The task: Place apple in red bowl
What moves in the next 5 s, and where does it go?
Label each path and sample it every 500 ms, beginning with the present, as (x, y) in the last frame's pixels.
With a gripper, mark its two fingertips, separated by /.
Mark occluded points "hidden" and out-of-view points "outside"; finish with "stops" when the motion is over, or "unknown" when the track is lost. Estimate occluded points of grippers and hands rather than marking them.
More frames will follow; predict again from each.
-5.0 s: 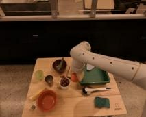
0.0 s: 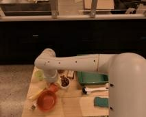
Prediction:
red apple: (54, 87) (53, 88) (52, 89) (51, 91) (50, 92) (48, 93) (47, 94) (46, 95) (45, 95) (45, 96) (48, 103)
robot's right gripper: (54, 87)/(53, 87) (54, 88)/(52, 88) (52, 89)/(51, 89) (50, 90)/(49, 91) (49, 92)/(48, 92) (48, 93)/(46, 93) (47, 94)/(45, 95) (46, 95)/(44, 96) (50, 95)/(39, 98) (52, 94)/(34, 100) (52, 93)/(34, 100)

